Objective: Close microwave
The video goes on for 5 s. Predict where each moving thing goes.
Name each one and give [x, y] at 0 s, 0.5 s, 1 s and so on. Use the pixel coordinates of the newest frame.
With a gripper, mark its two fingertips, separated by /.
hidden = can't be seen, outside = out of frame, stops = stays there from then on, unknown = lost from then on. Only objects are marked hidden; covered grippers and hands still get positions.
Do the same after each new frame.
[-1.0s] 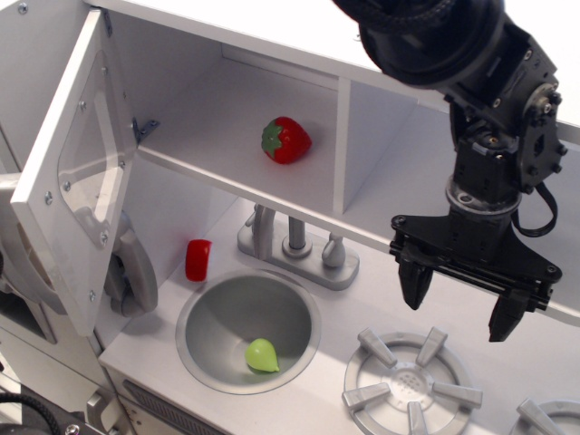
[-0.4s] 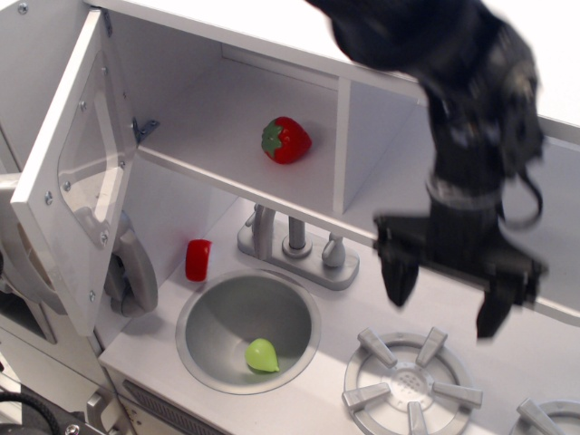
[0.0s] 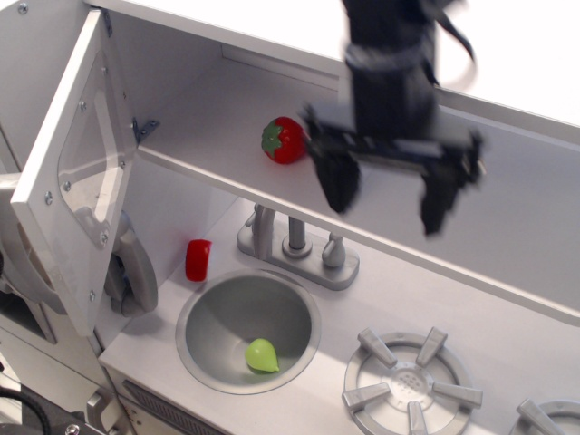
white microwave door: [82, 170] [82, 170] [82, 170] [82, 170] [82, 170] [96, 167] [162, 147] [215, 123] stops
black two-finger gripper: [340, 212]/[431, 235] [202, 120]/[292, 126] [67, 76]/[153, 79] [2, 78]/[74, 77] [0, 108]/[63, 118] [53, 161]/[129, 165] [156, 148]/[238, 144] [255, 131]/[345, 123] [227, 163]/[319, 165] [146, 149]/[227, 151] [132, 117]/[209, 113]

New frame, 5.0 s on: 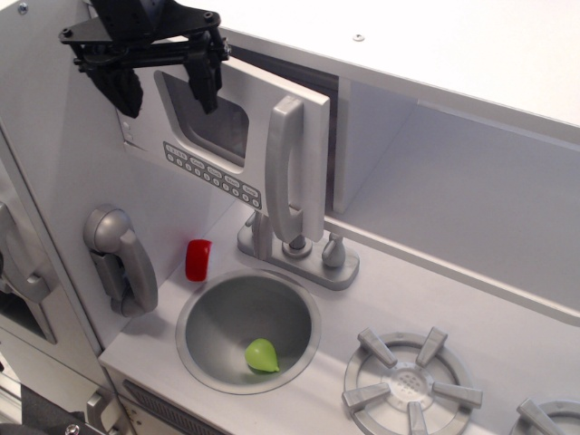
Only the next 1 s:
white microwave door: [215, 123] [220, 118] [225, 113]
black two-finger gripper: [132, 117]/[209, 113] [152, 115]/[228, 110] [160, 108]/[236, 102]

